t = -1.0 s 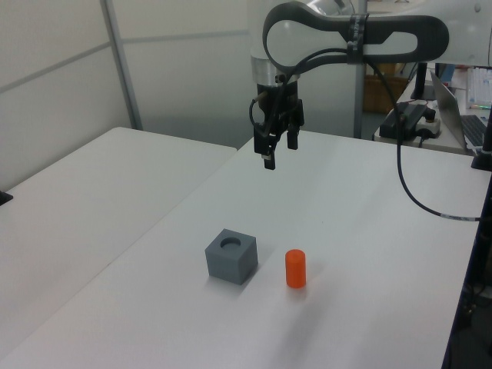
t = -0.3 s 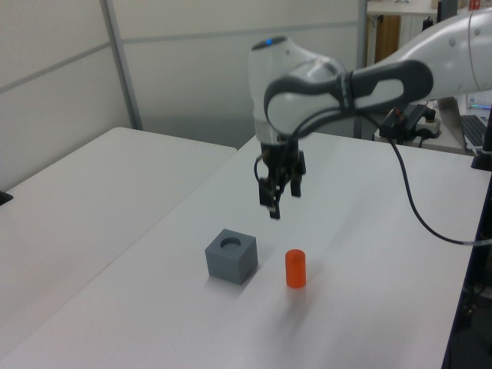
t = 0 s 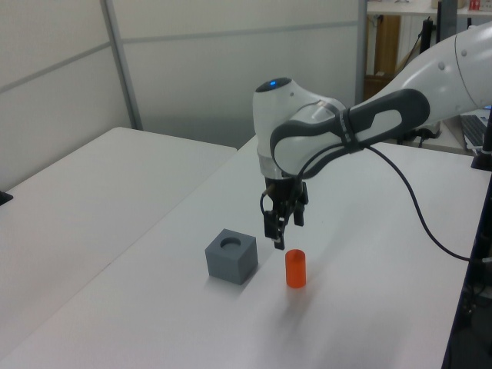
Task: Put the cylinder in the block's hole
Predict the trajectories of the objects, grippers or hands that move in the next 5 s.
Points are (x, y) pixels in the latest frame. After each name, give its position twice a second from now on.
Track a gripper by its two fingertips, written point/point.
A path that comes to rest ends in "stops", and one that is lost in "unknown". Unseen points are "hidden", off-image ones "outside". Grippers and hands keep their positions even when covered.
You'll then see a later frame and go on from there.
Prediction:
orange cylinder: (295, 268) (295, 268) (294, 265) (271, 224) (241, 217) (229, 228) (230, 232) stops
gripper: (298, 226)/(280, 248) (305, 256)/(289, 280) (300, 259)/(291, 271) (278, 206)/(268, 217) (242, 213)/(230, 223) (235, 221)/(223, 232) (236, 226)/(225, 236) (244, 226)/(229, 240) (248, 202)/(224, 221) (272, 167)/(249, 186) (279, 163)/(258, 182)

